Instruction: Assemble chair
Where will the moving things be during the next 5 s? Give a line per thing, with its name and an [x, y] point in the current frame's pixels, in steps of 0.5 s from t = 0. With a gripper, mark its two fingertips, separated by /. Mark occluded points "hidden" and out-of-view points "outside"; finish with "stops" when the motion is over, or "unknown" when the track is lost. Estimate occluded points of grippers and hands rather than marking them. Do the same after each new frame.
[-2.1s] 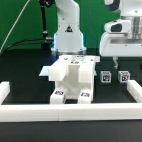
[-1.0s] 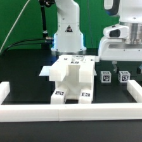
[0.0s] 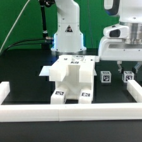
white cube nut with markers: [128, 77] [132, 47] [123, 42] [115, 36] [105, 39] [94, 46] [91, 49] [90, 50] [89, 51] stops
gripper: [125, 72]/[133, 72] [128, 45]/[137, 45] [116, 38]/[125, 38] [107, 28]/[118, 28] [103, 30]/[113, 29] [88, 42]/[98, 41] [84, 44]/[95, 44] [83, 47]/[94, 46] stops

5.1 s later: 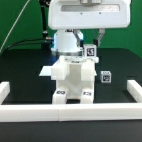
white cube nut with markers: [90, 51] [90, 53] [89, 54] [88, 54] [88, 54] [89, 54] [90, 55] [92, 55] [91, 55] [89, 55] [90, 56]
gripper: [83, 46]/[94, 46] [83, 49]/[93, 48] [83, 49]/[94, 49] [76, 50]/[100, 49] [76, 50]/[100, 49] [78, 54]/[104, 53] [82, 54]/[101, 53] [86, 54]/[97, 53] [86, 54]/[97, 53] [86, 54]/[97, 55] [90, 55]/[98, 55]

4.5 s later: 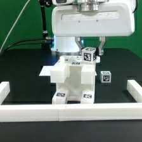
white cube nut with markers: [89, 55] [90, 56] [90, 56] [90, 56] [91, 55] [92, 55] [92, 55] [92, 55] [92, 55] [93, 55] [97, 55]
white chair assembly: [75, 80] [76, 80] [77, 80] [77, 80] [77, 80] [77, 80] [77, 80] [77, 80] [77, 80] [78, 80] [83, 81]
gripper: [86, 54]/[97, 55] [90, 55]/[98, 55] [83, 55]/[106, 55] [78, 54]/[104, 53] [84, 54]/[108, 51] [79, 56]/[100, 53] [80, 54]/[103, 52] [84, 54]/[108, 52] [81, 54]/[107, 53] [86, 57]/[112, 56] [90, 57]/[107, 56]

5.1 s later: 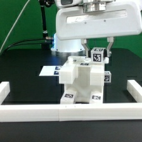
white cube nut with markers: [98, 55] [99, 56] [100, 56] [100, 56] [100, 56] [101, 56] [103, 56] [105, 56] [107, 56] stops
white chair assembly: [84, 81] [84, 81] [85, 81] [86, 81] [86, 81] [86, 81] [87, 81] [90, 81] [94, 81] stops
gripper: [93, 57]/[105, 56] [94, 57]/[104, 57] [96, 57]/[104, 58] [91, 56]/[115, 56] [90, 57]/[116, 55] [92, 56]/[114, 54] [97, 55]/[109, 54] [99, 55]/[111, 55] [101, 55]/[111, 56] [96, 55]/[122, 55] [98, 57]/[123, 55]

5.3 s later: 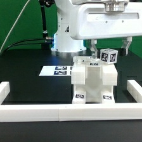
white cube nut with markers: [109, 56] [109, 57] [109, 57] [109, 57] [110, 57] [111, 57] [111, 57] stops
white chair assembly: [94, 81] [94, 81] [95, 81] [96, 81] [95, 81] [95, 81] [96, 81] [97, 81] [97, 81] [97, 81] [98, 81]
gripper: [99, 58]/[121, 55] [105, 57]/[116, 57] [105, 57]/[116, 57] [105, 57]/[114, 58] [99, 57]/[120, 57] [98, 58]/[124, 56] [104, 58]/[121, 56] [108, 58]/[117, 57] [105, 58]/[117, 58] [106, 58]/[118, 58] [103, 58]/[122, 59]

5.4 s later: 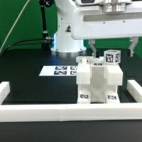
gripper: [101, 58]/[127, 57] [102, 57]/[123, 55] [105, 57]/[121, 55] [108, 57]/[118, 56] [107, 57]/[119, 57] [109, 57]/[120, 57] [102, 56]/[128, 56] [102, 58]/[126, 56] [105, 58]/[124, 56] [109, 58]/[120, 57] [108, 58]/[120, 58]

